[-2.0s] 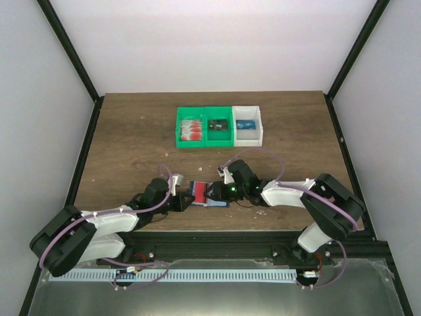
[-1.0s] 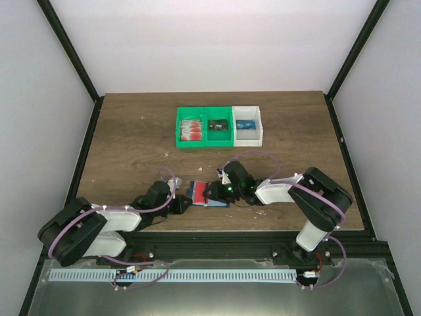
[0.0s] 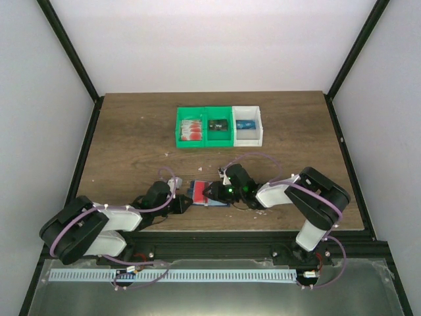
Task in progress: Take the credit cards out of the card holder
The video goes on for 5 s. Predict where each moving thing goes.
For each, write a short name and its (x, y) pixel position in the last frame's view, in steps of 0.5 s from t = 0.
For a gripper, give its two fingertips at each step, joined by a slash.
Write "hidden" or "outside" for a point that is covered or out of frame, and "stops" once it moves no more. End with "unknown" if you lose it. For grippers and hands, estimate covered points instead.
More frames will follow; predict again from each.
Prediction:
blue card holder: (210, 194) (209, 193) (209, 192) (210, 192) (211, 192) (213, 193) (214, 194) (214, 195) (212, 196) (202, 196) (200, 196)
red and white credit card: (201, 192) (200, 192) (200, 192) (202, 192) (203, 192) (204, 192) (206, 192) (207, 193) (208, 194) (204, 195) (210, 192)
robot's right gripper: (203, 193)/(209, 195) (205, 194)/(207, 195) (205, 196)/(205, 196) (208, 195)/(208, 195) (208, 195)/(208, 195) (210, 195)/(210, 195) (211, 196)/(211, 196) (213, 196)/(213, 196) (211, 197)/(211, 197) (208, 198)/(208, 198) (214, 195)/(214, 195)

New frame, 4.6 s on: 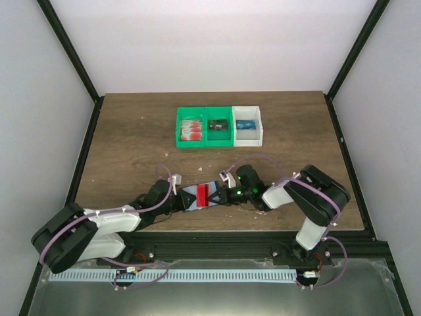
red and white credit card: (203, 196) (213, 191) (221, 182) (217, 168) (203, 163) (200, 167) (198, 172) (196, 175) (194, 173) (187, 169) (185, 169)
robot's left gripper: (194, 197)/(196, 197) (190, 198)/(193, 197) (186, 193)/(192, 191) (184, 171)/(194, 168) (188, 175)/(191, 171) (192, 182)/(192, 175) (191, 180)/(191, 180) (193, 181)/(193, 181) (191, 181)/(191, 181) (183, 177)/(183, 177) (182, 177)/(182, 177)
robot's right gripper: (208, 199)/(208, 199) (216, 192)/(216, 192) (227, 191)/(227, 191) (219, 174)/(219, 174) (210, 168)/(210, 168) (202, 177)/(202, 177) (203, 178)/(203, 178) (206, 189)/(216, 175) (218, 189)/(226, 178) (190, 183)/(193, 183) (186, 178)/(187, 178)

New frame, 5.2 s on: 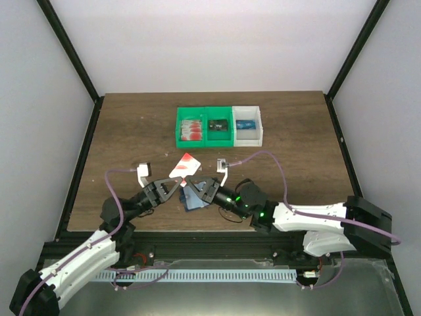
red and white credit card: (185, 169) (195, 170) (201, 207) (199, 222) (199, 219) (201, 200) (202, 180) (195, 150) (189, 124) (190, 126) (191, 128)
robot's left gripper: (182, 178)/(182, 178) (187, 179)/(186, 181) (189, 182)/(191, 187) (191, 198)/(191, 203) (192, 201)/(192, 205) (192, 203)/(192, 203) (194, 178)/(194, 178) (185, 130)/(185, 130) (182, 120)/(182, 120) (184, 119)/(184, 119) (188, 121)/(189, 120)
robot's right gripper: (186, 177)/(187, 177) (193, 177)/(193, 177) (207, 218)/(207, 218) (205, 225)/(205, 225) (205, 223)/(205, 223) (205, 219)/(205, 219) (215, 206)/(224, 187) (224, 194)/(236, 181) (225, 195)/(238, 182) (228, 195)/(241, 183) (229, 193)/(243, 181)

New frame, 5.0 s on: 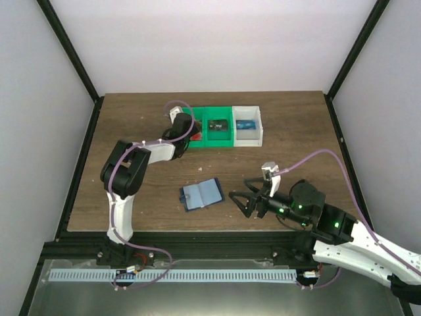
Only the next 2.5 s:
robot's left gripper: (188, 121)/(190, 120) (186, 122)/(193, 118) (177, 121)/(191, 114) (165, 121)/(186, 114) (155, 145)/(172, 147) (155, 164)/(168, 168)
robot's right gripper: (230, 193)/(244, 181) (231, 194)/(244, 181) (231, 194)/(244, 182) (235, 178)/(255, 175) (241, 171)/(261, 171) (248, 170)/(267, 172)

